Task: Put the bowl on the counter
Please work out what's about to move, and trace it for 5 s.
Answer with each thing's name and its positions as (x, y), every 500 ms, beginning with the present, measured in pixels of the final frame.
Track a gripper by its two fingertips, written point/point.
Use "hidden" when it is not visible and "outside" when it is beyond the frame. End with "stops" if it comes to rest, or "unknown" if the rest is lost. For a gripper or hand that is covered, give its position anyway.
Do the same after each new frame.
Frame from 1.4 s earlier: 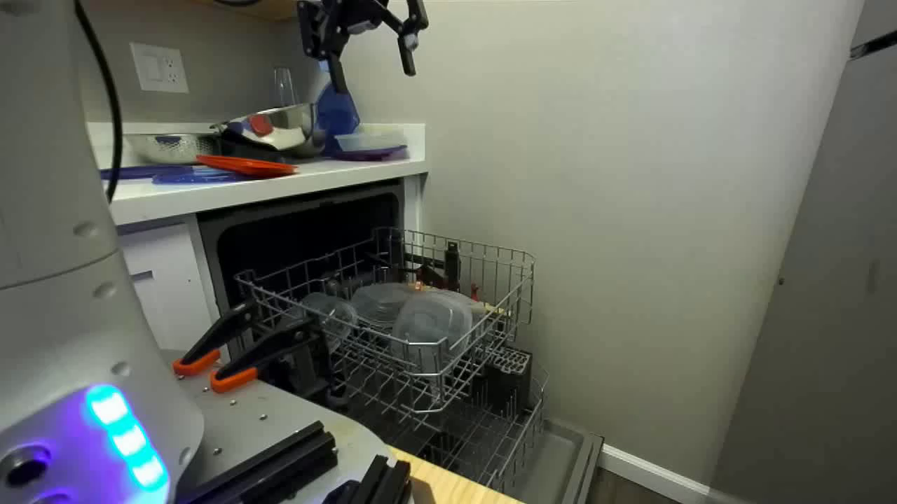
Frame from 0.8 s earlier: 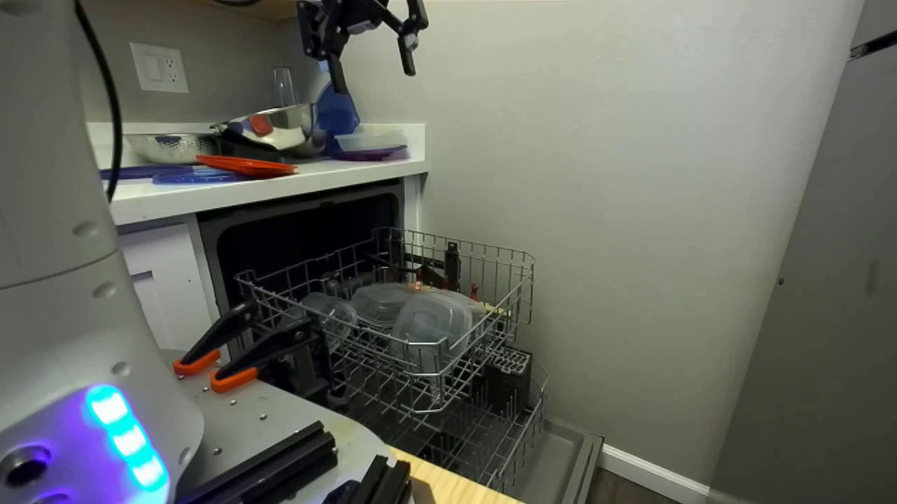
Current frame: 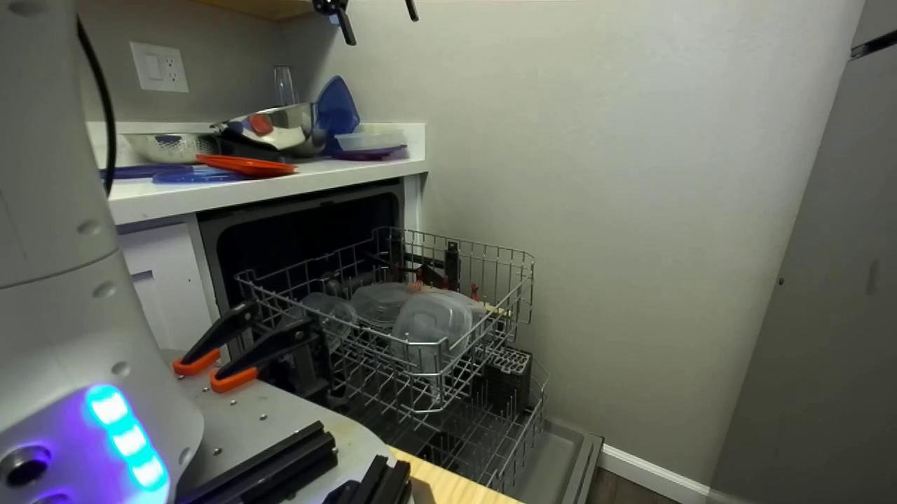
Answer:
gripper: (413, 21)/(356, 44) (422, 50)/(371, 68) (426, 101)/(378, 114) (424, 113)/(377, 124) (424, 120)/(377, 130) (435, 186)/(391, 190) (437, 212)/(397, 213) (449, 237)/(413, 235) (447, 246)/(412, 242) (448, 246)/(413, 243) (451, 266)/(419, 259)

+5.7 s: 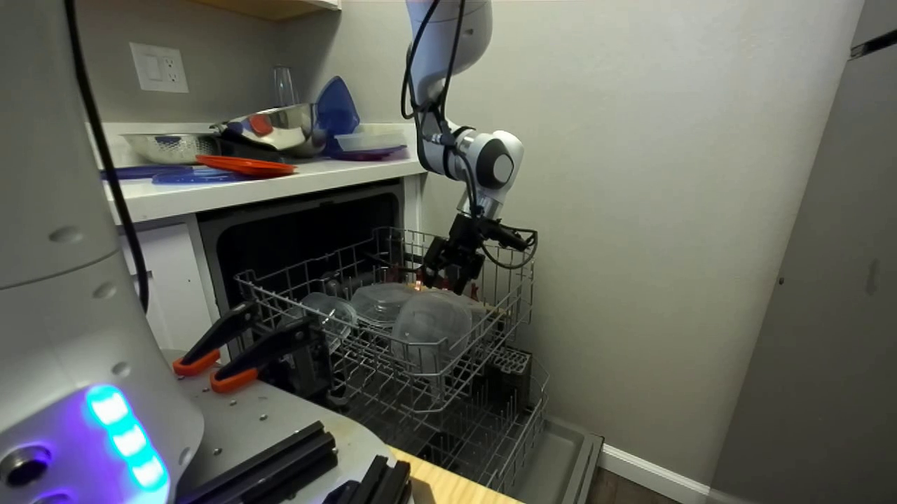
clear plastic bowl: (432, 333) (432, 333) (428, 332) (427, 332) (424, 328) (416, 312) (408, 296) (413, 282) (432, 270) (438, 243) (442, 212)
gripper: (456, 294)/(429, 287) (455, 302)/(428, 295) (445, 302)/(420, 289) (441, 298)/(419, 284) (433, 302)/(422, 295) (426, 295)/(424, 293) (412, 259)/(411, 257) (414, 255)/(413, 253) (431, 246)/(430, 244) (426, 215)/(424, 213) (430, 193)/(429, 192)

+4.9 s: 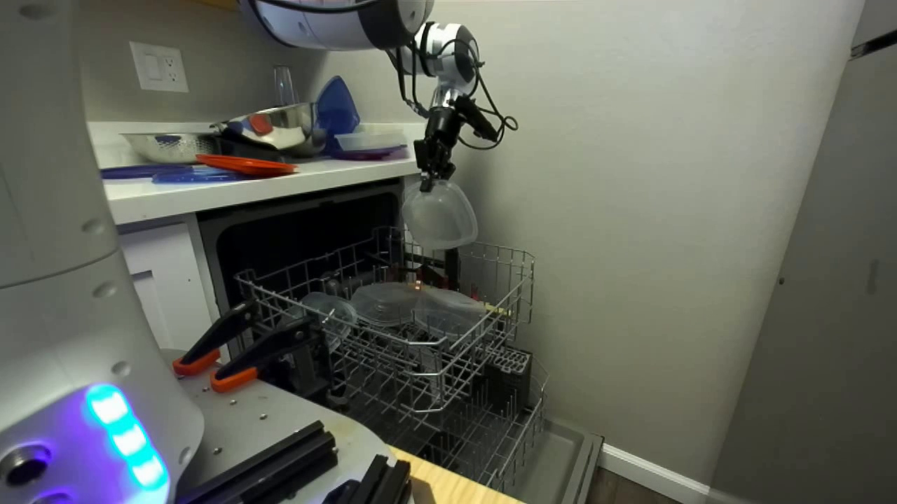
clear plastic bowl: (440, 214) (454, 202) (457, 202) (454, 200) (434, 197) (407, 176) (389, 141) (373, 141) (357, 140) (343, 140) (339, 144)
gripper: (428, 194)/(426, 193) (441, 186)/(439, 185) (443, 187)/(442, 187) (443, 187)/(441, 187) (414, 185)/(413, 185) (403, 163)/(401, 163) (374, 131)/(372, 131) (356, 114)/(355, 114) (348, 117)/(347, 117) (333, 135)/(332, 135) (329, 136)/(327, 137)

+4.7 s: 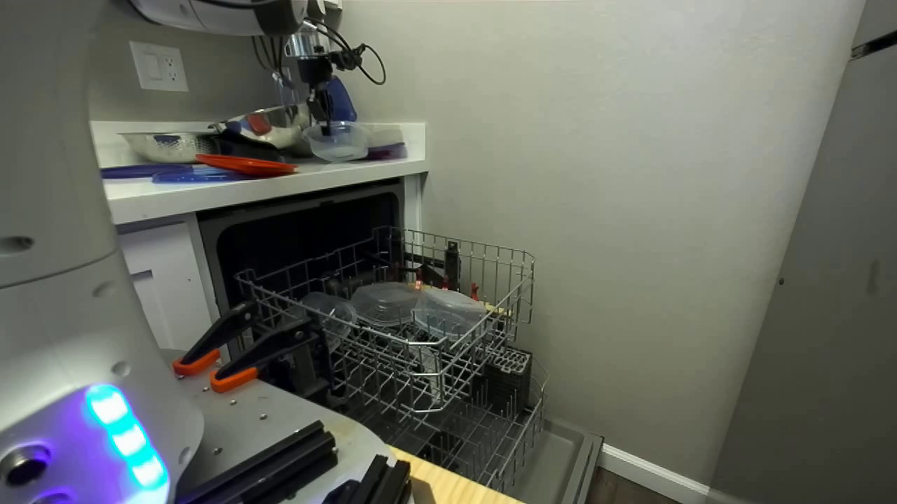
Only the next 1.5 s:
gripper: (329, 136)/(328, 136) (327, 138)/(323, 140) (328, 133)/(319, 138) (329, 116)/(317, 120)

